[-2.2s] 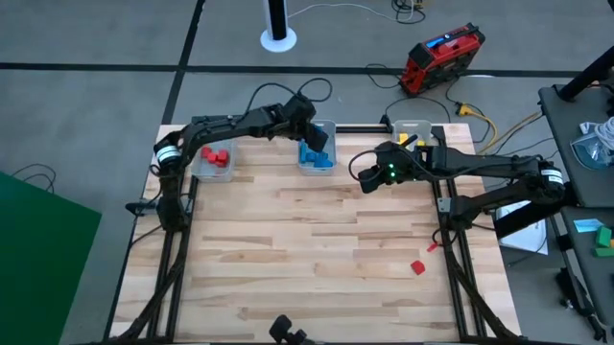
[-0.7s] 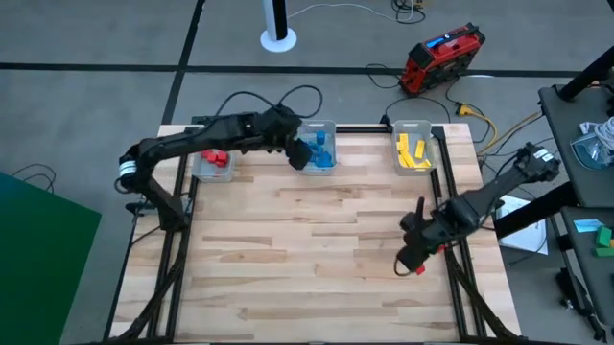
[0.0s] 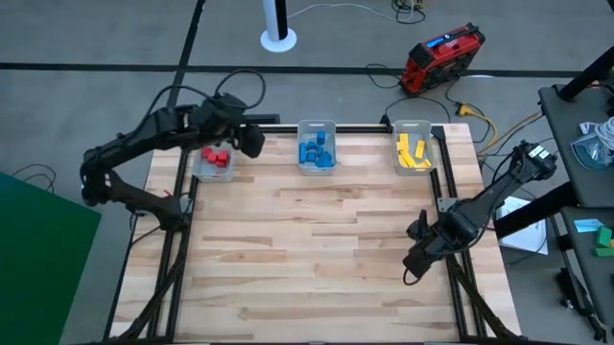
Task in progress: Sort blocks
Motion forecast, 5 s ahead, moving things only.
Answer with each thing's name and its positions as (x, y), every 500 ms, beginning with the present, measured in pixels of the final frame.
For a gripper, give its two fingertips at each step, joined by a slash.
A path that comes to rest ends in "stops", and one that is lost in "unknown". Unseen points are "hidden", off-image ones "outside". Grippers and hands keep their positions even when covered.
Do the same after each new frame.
red block: hidden hidden hidden hidden hidden (327, 175) (322, 133) (325, 116) stops
left gripper: (248, 130)/(235, 145) (246, 130)/(232, 145) (248, 135)/(234, 149) (249, 135)/(235, 149) (253, 136)/(248, 149) (263, 136)/(273, 150) (279, 131)/(292, 147) (299, 121)/(313, 137) (309, 115)/(321, 133) (316, 110)/(326, 130) (322, 107)/(330, 128)
right gripper: (416, 255)/(429, 265) (411, 261)/(424, 271) (413, 263)/(420, 271) (398, 261)/(405, 270) (365, 234)/(370, 243) (326, 171)/(328, 179) (323, 130)/(322, 138) (326, 116)/(324, 124) stops

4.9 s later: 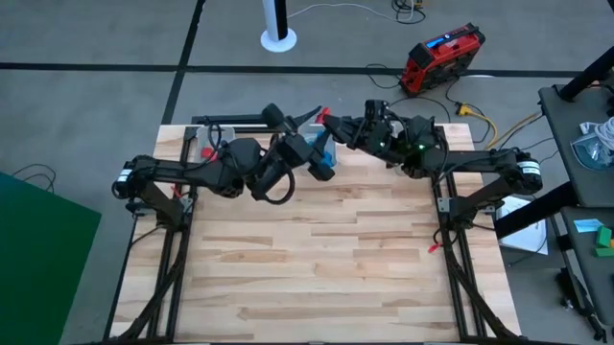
red block: (323, 116) (323, 116) (321, 115) (310, 109) hidden (208, 154) stops
left gripper: (321, 106)/(330, 128) (325, 107)/(328, 127) (323, 105)/(325, 122) (299, 105)/(304, 119) (233, 134)/(230, 147) (210, 148)/(206, 158) (213, 151)/(208, 160) (215, 153)/(209, 162) (215, 153)/(208, 162) (216, 152)/(206, 162) (217, 145)/(204, 155)
right gripper: (324, 115)/(323, 123) (324, 115)/(323, 123) (321, 115)/(320, 122) (318, 116)/(317, 121) (320, 119)/(320, 123) (319, 121)/(319, 125) (318, 125)/(318, 129) (318, 127)/(318, 131) (318, 127)/(318, 131) (318, 127)/(318, 131) (317, 131)/(317, 137)

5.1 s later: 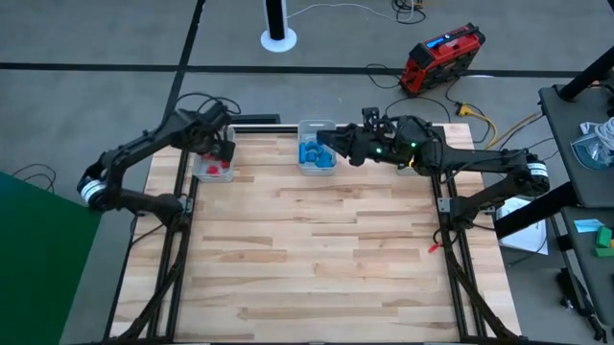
left gripper: (217, 143)/(203, 153) (234, 157)/(229, 169) (252, 172)/(256, 185) (234, 164)/(236, 179) (215, 166)/(214, 181) (217, 173)/(215, 187) (222, 173)/(221, 188) (227, 173)/(227, 187) (238, 183)/(239, 195) stops
right gripper: (317, 131)/(317, 138) (323, 135)/(326, 144) (330, 139)/(335, 151) (374, 150)/(377, 162) (392, 162)/(395, 170) (408, 166)/(411, 174) (437, 171)/(439, 180) (423, 178)/(425, 186) (396, 188)/(397, 195) (389, 191)/(390, 197) (387, 192)/(388, 197)

